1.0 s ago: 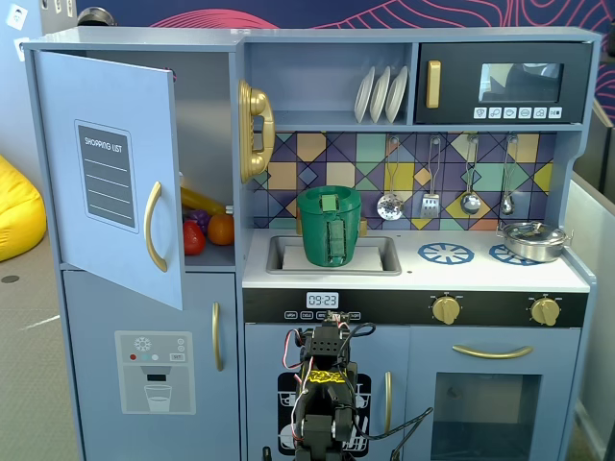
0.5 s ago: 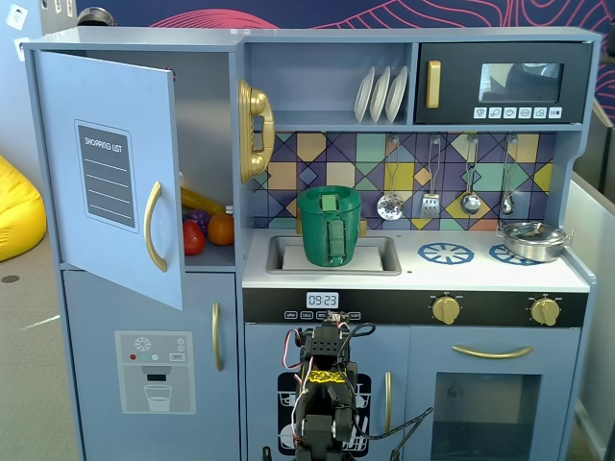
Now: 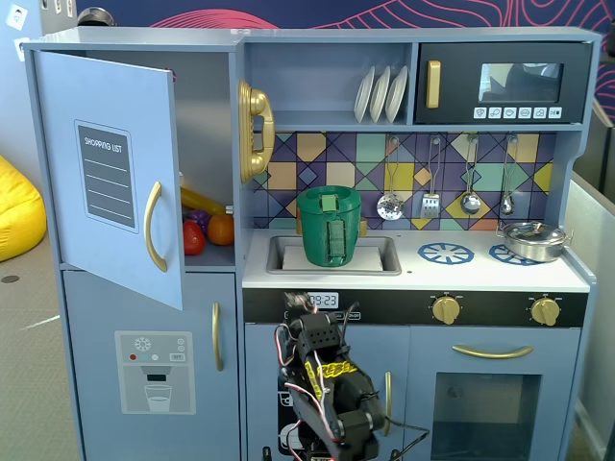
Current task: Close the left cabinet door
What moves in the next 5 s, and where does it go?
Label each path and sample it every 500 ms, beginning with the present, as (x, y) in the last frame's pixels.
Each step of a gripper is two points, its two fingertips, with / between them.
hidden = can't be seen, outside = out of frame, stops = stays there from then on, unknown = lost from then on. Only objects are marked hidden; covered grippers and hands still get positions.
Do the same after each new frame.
blue cabinet door with shopping list: (111, 173) (111, 173) (111, 173) (111, 173) (116, 171) (126, 167) (136, 162) (139, 158) stops
gripper: (309, 400)/(308, 400) (241, 318)/(241, 318) (200, 273)/(199, 274) (162, 260)/(161, 261) (155, 247)/(155, 247) (184, 234)/(184, 234) (212, 213)/(211, 213) (224, 207)/(224, 208) (238, 218)/(237, 218) (320, 305)/(320, 305) (341, 400)/(341, 400)

